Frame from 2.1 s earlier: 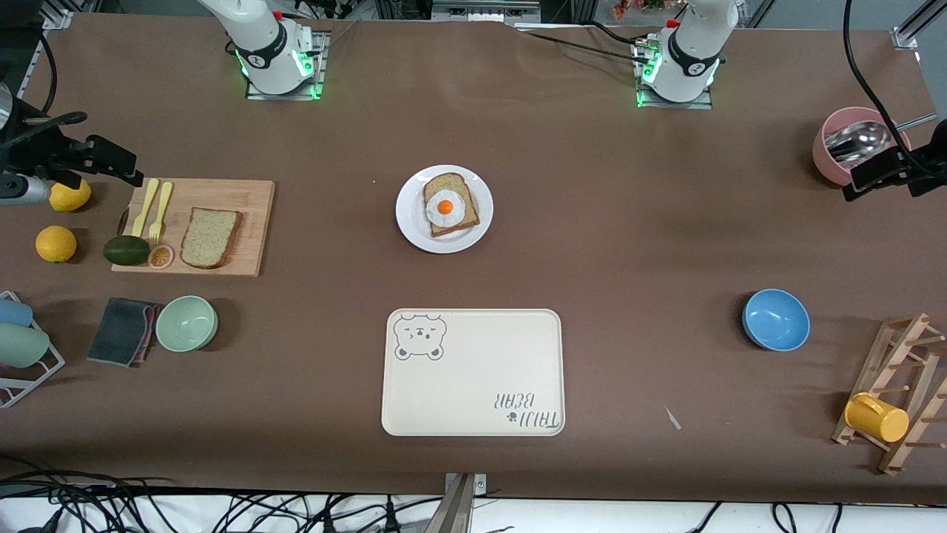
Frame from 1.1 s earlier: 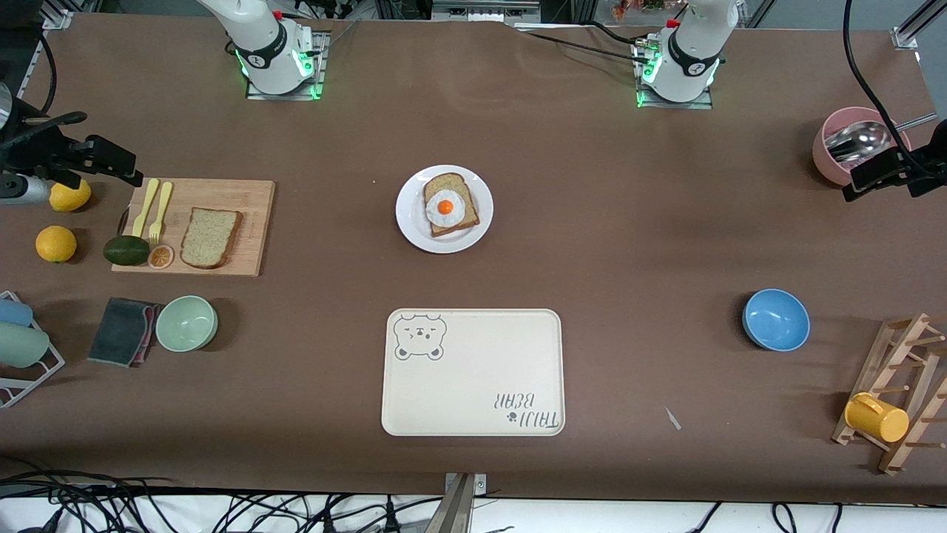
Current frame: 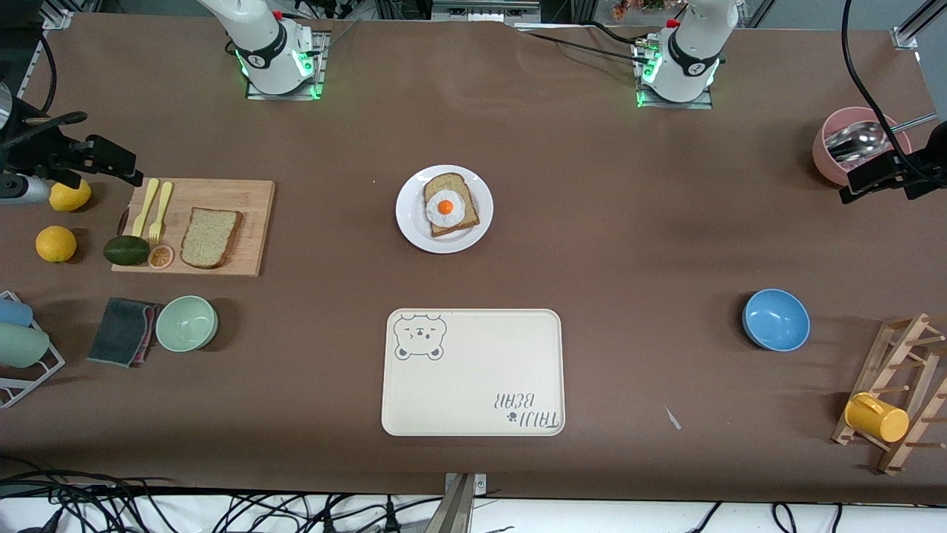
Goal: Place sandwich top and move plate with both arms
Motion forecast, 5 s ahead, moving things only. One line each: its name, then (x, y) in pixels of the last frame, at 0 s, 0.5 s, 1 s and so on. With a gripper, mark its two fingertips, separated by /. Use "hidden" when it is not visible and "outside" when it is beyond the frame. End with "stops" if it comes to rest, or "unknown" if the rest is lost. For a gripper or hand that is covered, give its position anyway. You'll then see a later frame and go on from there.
plain bread slice: (210, 237) (210, 237) (210, 237) (210, 237) (210, 237) (210, 237) (210, 237) (210, 237) (214, 236) (226, 234) (281, 222)
robot's left gripper: (843, 197)/(904, 193) (842, 197)/(902, 194) (841, 197)/(901, 194) (840, 197)/(900, 194) (837, 198)/(897, 194) (833, 199)/(892, 196) (831, 204)/(890, 201) (827, 207)/(886, 205) stops
robot's right gripper: (81, 183)/(138, 181) (79, 185)/(138, 184) (78, 184)/(137, 183) (110, 194)/(164, 195) (172, 223)/(216, 232) (191, 241)/(228, 253) (216, 253)/(238, 260) (211, 253)/(230, 259) (216, 254)/(222, 255) (238, 253)/(241, 254) (313, 237)/(317, 238)

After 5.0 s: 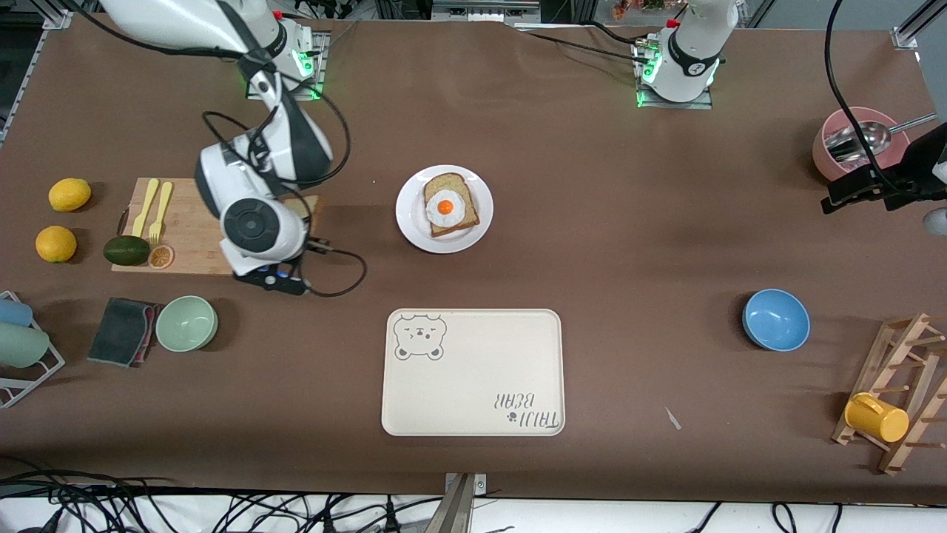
plain bread slice: (281, 222) hidden hidden hidden (436, 195) stops
robot's left gripper: (825, 207)/(883, 205) (824, 207)/(883, 205) (824, 207)/(883, 205) (824, 207)/(882, 205) (824, 207)/(882, 205) (801, 216)/(852, 216) (759, 229)/(801, 232) (728, 246)/(757, 249) (716, 250)/(739, 252) (726, 251)/(748, 253) (727, 249)/(750, 250)
robot's right gripper: (303, 240)/(307, 241) (414, 203)/(417, 204) (448, 206)/(452, 207) (441, 217)/(471, 224) (378, 227)/(423, 241) (240, 224)/(292, 228) (100, 186)/(155, 193) (74, 183)/(132, 186) stops

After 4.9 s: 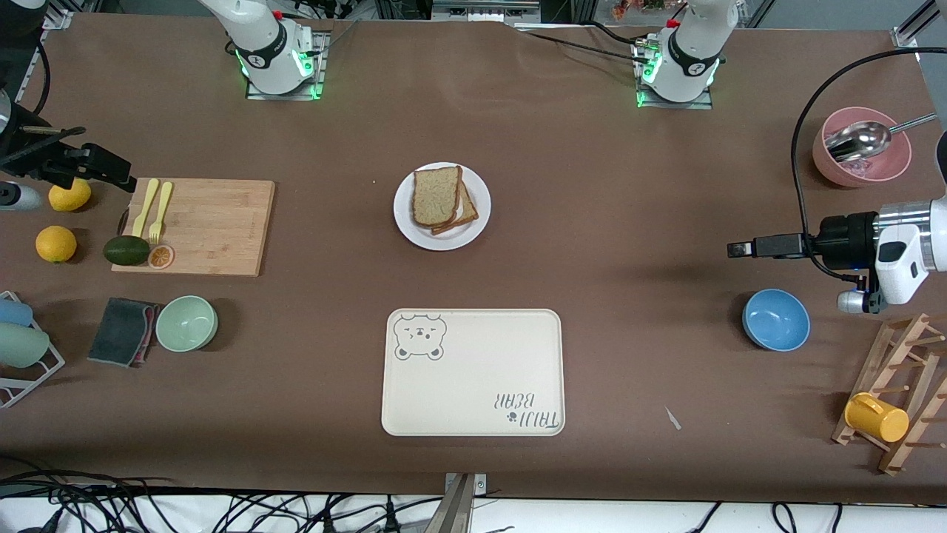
robot's left gripper: (728, 250)/(751, 251) (697, 243)/(722, 249) (659, 229)/(679, 238) (632, 232)/(645, 243) (590, 228)/(605, 240) (553, 222)/(570, 235) (530, 207)/(542, 222) (502, 204)/(518, 219) (485, 203)/(501, 214) (477, 199)/(492, 208) (473, 197)/(486, 206)

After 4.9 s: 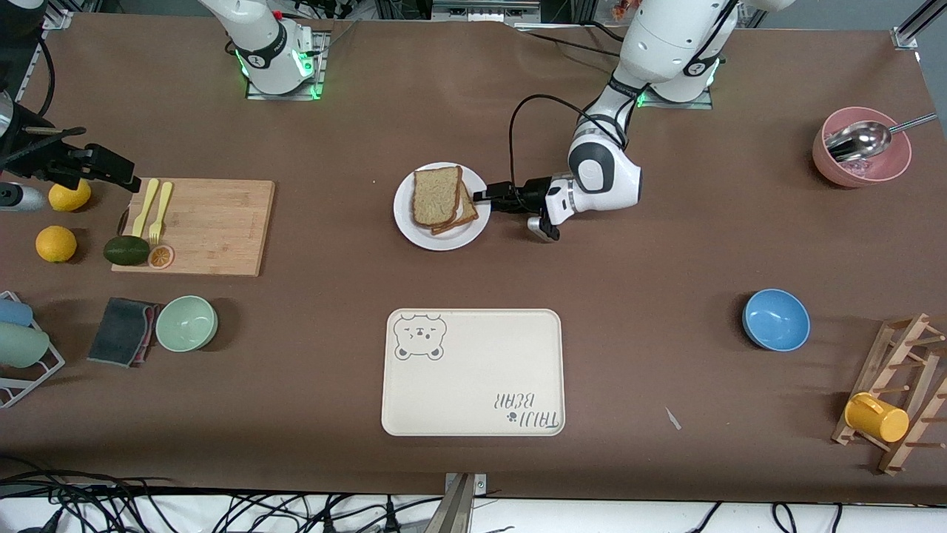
plain bread slice: (436, 195) (436, 195) (436, 195) (436, 195) (437, 197) (441, 211) (447, 234) (459, 288) (469, 342) (476, 376) (474, 377)
white round plate: (442, 206) (442, 206) (442, 206) (442, 206) (443, 207) (448, 221) (455, 244) (467, 297) (479, 349) (486, 382) (484, 383)
toast slice with fried egg: (448, 203) (448, 203) (448, 203) (448, 203) (449, 204) (454, 217) (461, 240) (473, 292) (484, 342) (489, 373) (487, 374)
robot's left gripper: (473, 197)/(486, 206) (476, 199)/(484, 205) (477, 200)/(482, 203) (479, 201)/(480, 202) (479, 202)/(480, 203) (483, 210)/(484, 211) (494, 234)/(494, 235) (510, 284)/(511, 284) (519, 338)/(520, 338) (519, 360)/(520, 360) (515, 361)/(521, 359)

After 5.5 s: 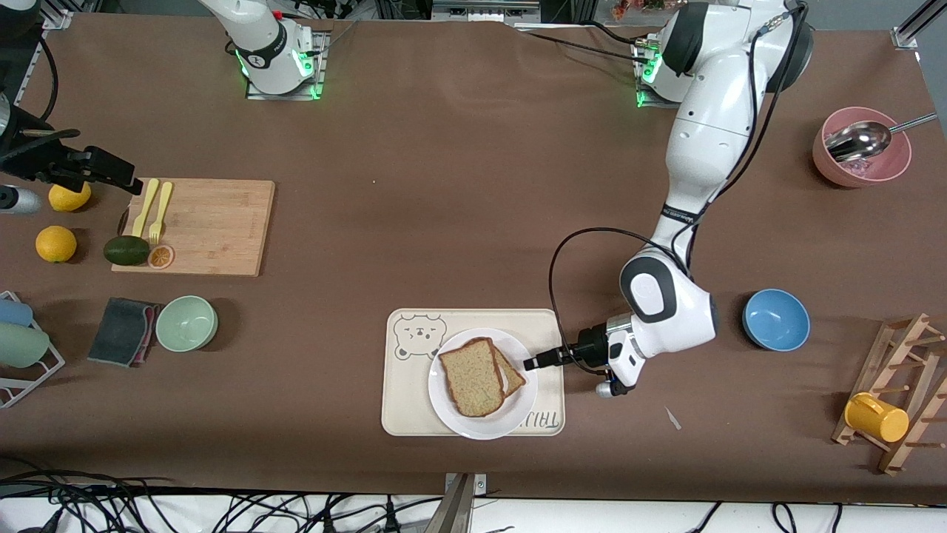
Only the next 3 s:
robot's left gripper: (524, 365)/(537, 363) (547, 363)/(573, 364) (580, 349)/(619, 359) (661, 328)/(704, 336) (738, 272)/(793, 274) (773, 220)/(831, 219) (792, 214)/(848, 212)

